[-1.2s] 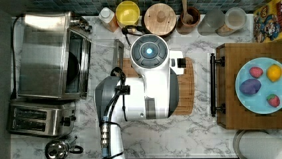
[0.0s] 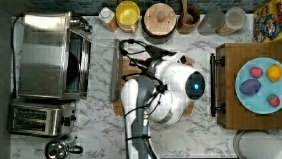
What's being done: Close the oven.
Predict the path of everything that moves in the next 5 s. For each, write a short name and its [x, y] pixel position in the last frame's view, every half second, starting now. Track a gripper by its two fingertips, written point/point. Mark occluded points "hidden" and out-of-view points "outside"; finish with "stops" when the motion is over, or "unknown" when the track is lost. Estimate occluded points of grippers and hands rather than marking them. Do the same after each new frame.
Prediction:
gripper: [141, 62]/[138, 61] [146, 66]/[142, 66] [144, 71]/[141, 70] [137, 74]/[135, 73] [129, 74]/[126, 74] [126, 74]/[123, 74] [124, 74]/[121, 73] [123, 74]/[120, 73] [118, 73]/[115, 73] [117, 71]/[113, 71] [114, 71]/[111, 71]

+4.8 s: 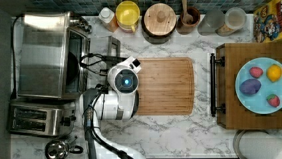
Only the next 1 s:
glass toaster oven door: [101, 69] [95, 67] [76, 64]
gripper: [116, 71]/[113, 71] [105, 70]/[101, 70] [71, 67]/[68, 68]

